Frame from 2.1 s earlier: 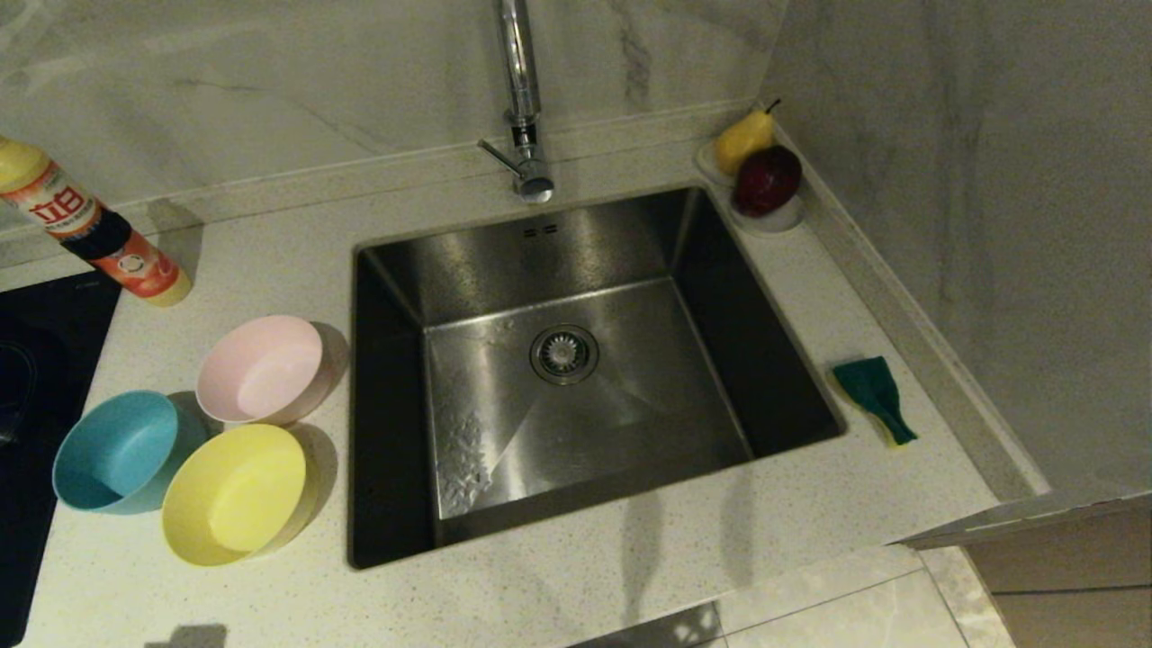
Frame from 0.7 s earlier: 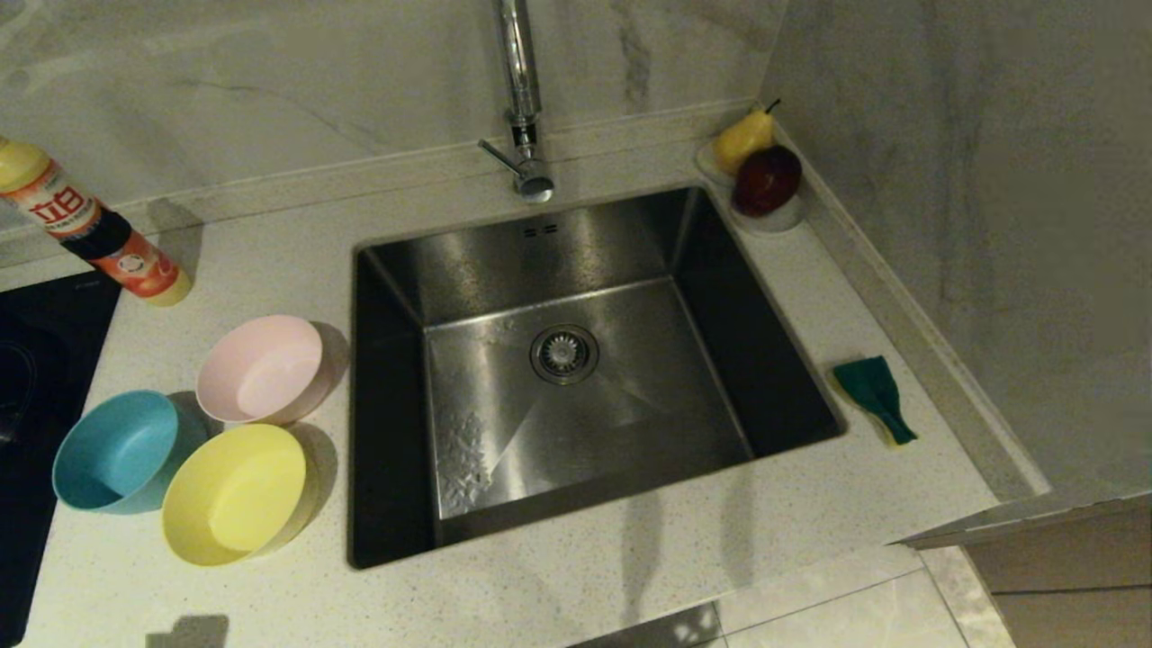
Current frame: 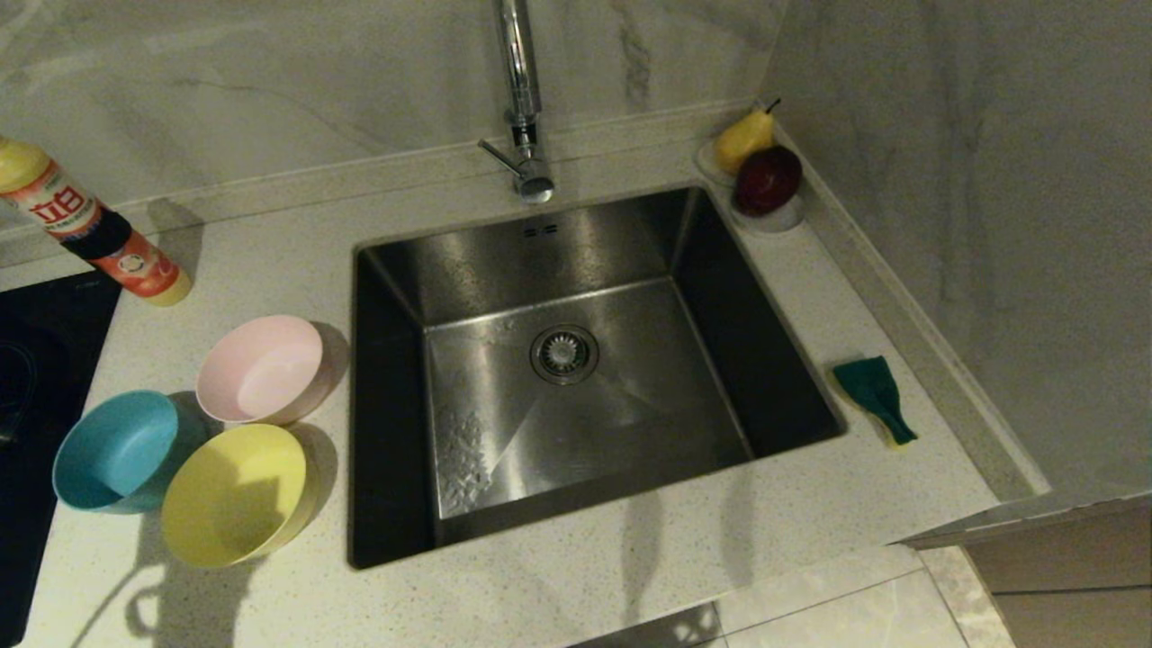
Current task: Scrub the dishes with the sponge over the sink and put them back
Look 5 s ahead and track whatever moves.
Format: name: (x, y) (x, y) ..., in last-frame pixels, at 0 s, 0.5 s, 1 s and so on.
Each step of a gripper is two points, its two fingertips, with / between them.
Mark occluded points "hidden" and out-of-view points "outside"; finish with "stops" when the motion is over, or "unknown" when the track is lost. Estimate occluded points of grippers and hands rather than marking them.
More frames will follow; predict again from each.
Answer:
robot's left gripper: outside (3, 269)/(5, 269) (90, 217)/(91, 217) (76, 241)/(137, 211) (82, 271)/(162, 228) (62, 294)/(152, 244) (54, 281)/(145, 231) (75, 284)/(163, 238) (83, 273)/(170, 229) (95, 262)/(168, 225) (113, 252)/(155, 232)

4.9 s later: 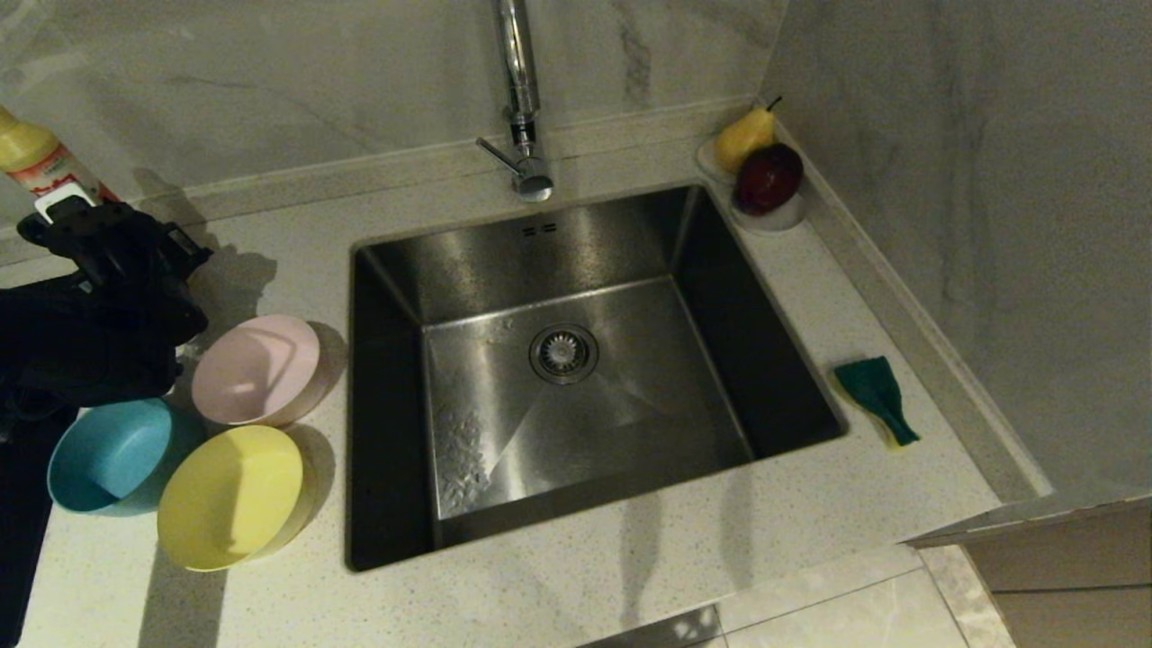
dish soap bottle: (94, 205) (43, 161) (50, 133) (62, 105) (79, 77) (168, 44) (408, 30) (642, 109) (705, 187) (767, 265) (808, 331)
robot's left gripper: (114, 253)/(156, 232) (52, 195)/(100, 173) outside/(11, 67) (1, 74)/(76, 66) (130, 94)/(203, 132) (216, 66)/(284, 147) (382, 28)/(435, 120) (526, 124)/(560, 202) (622, 198)/(644, 263) (687, 238)/(702, 292) (708, 279)/(708, 329)

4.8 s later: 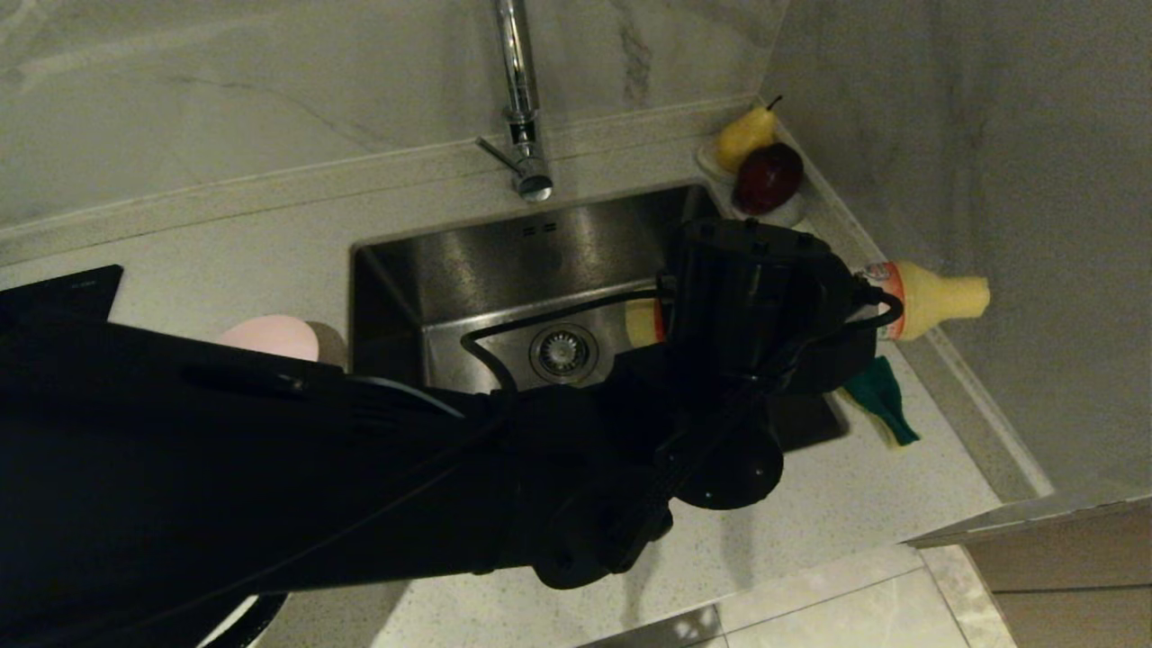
dish soap bottle: (805, 311) (814, 357) (814, 369) (800, 384) (791, 366) (781, 348) (774, 346) (768, 347) (765, 341) (765, 336) (766, 318)
robot's left gripper: (699, 268)/(705, 320) (725, 297)/(717, 346) (740, 304)/(727, 350) (733, 317)/(715, 360) (718, 307)/(699, 349) (714, 282)/(695, 324) (707, 279)/(692, 320) (707, 288)/(692, 327) (702, 284)/(687, 324) (703, 281)/(689, 320) (700, 263)/(690, 304)

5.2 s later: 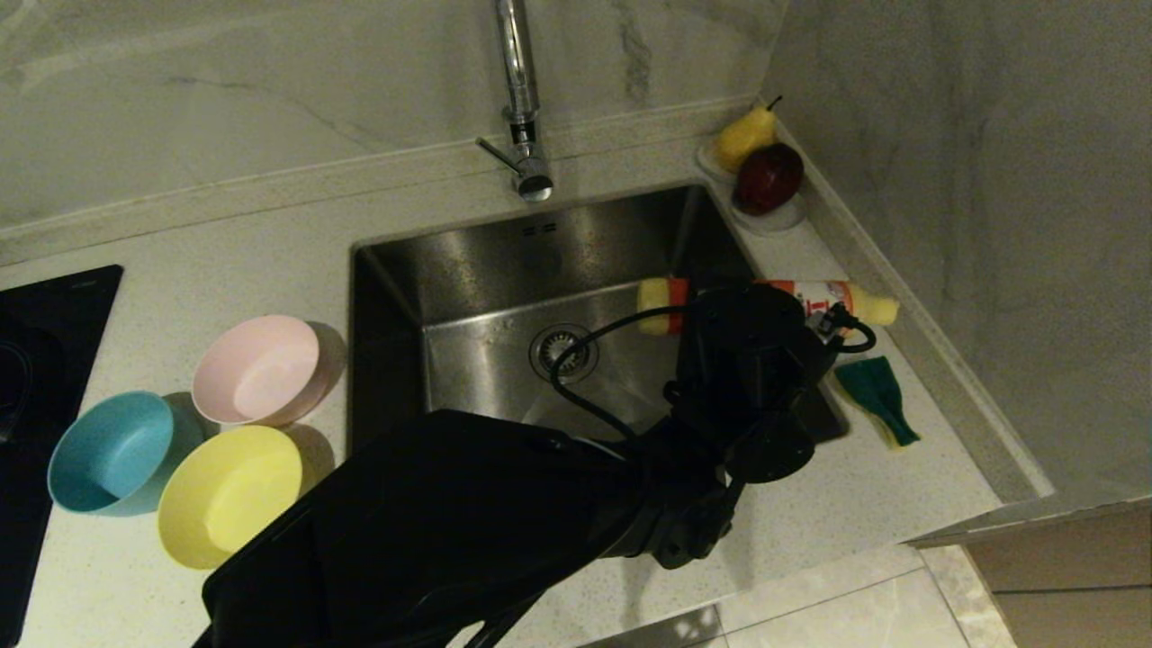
dish soap bottle: (767, 308) (817, 228) hidden hidden hidden hidden hidden hidden hidden (52, 192) (73, 198)
robot's left gripper: (696, 264)/(690, 304) (707, 221)/(724, 261) (673, 83)/(721, 122) outside outside outside outside outside outside/(32, 183) (51, 232)/(99, 210) (93, 242)/(136, 219)

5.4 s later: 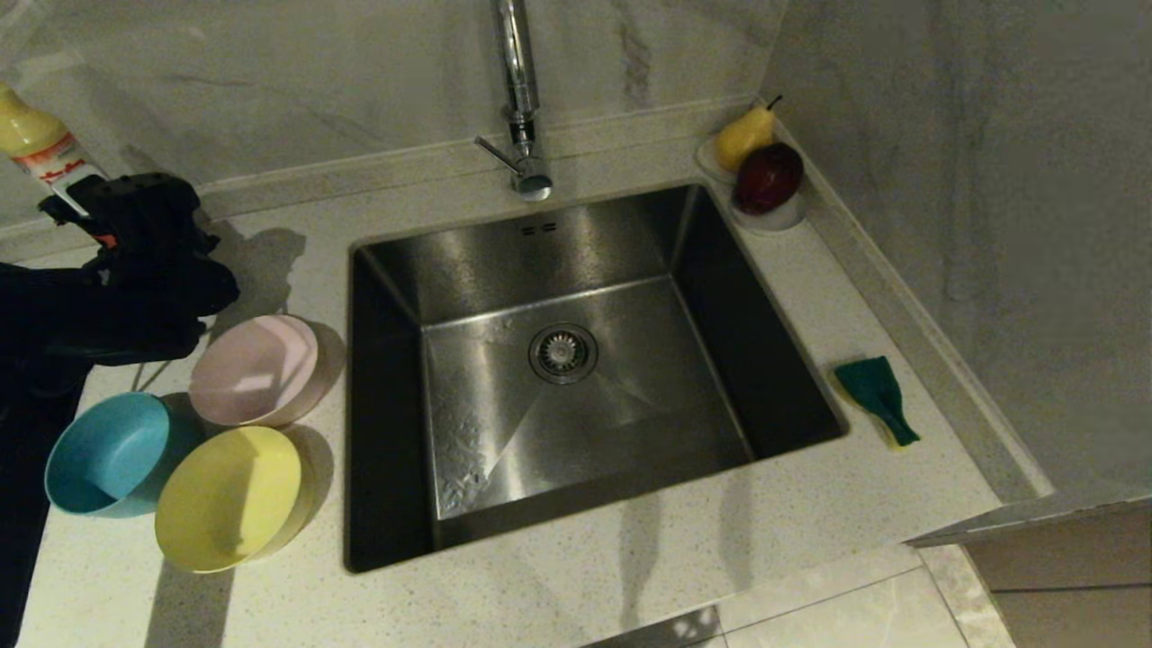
robot's left gripper: (105, 252)/(145, 229) (107, 252)/(148, 229) (106, 251)/(149, 226) (78, 246)/(148, 205) outside/(66, 118) outside outside (144, 84)/(146, 83) (341, 83)/(342, 82) (423, 94)/(424, 93) (455, 122)/(456, 121)

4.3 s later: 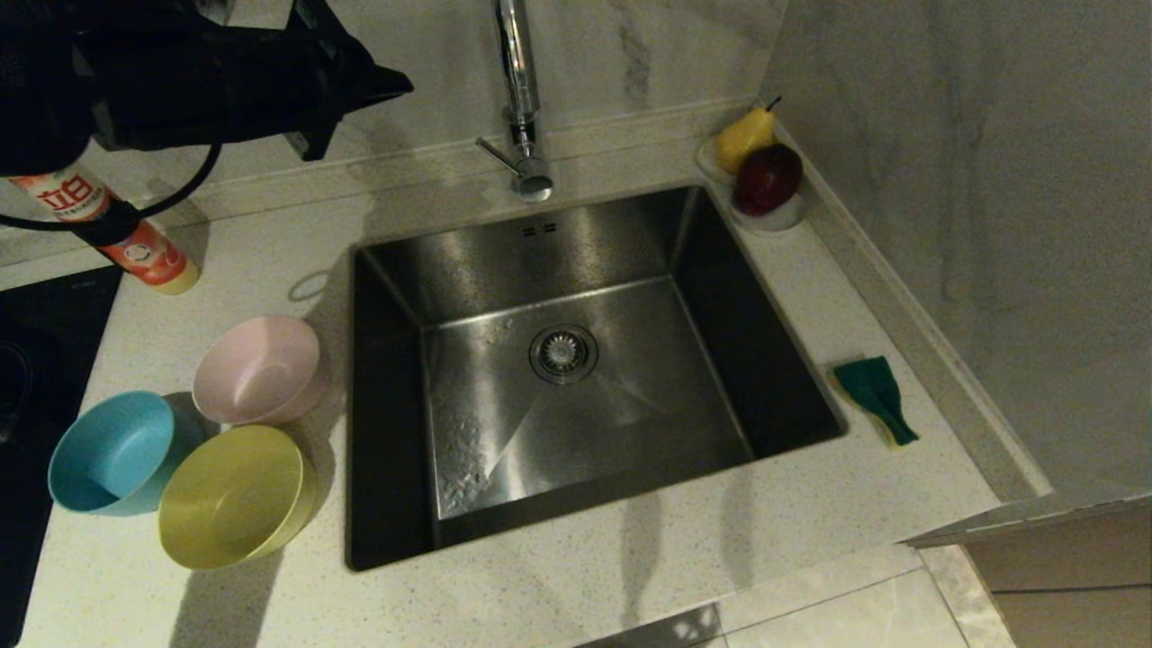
robot's left gripper: (403, 88)/(404, 87) (448, 111)/(449, 110) (460, 128)/(461, 127) (469, 140)/(469, 139) (475, 146)/(476, 145) (471, 132)/(471, 131) (471, 127)/(471, 127) (481, 138)/(482, 137) (484, 142)/(484, 141) (489, 169)/(489, 169) (442, 130)/(442, 129)

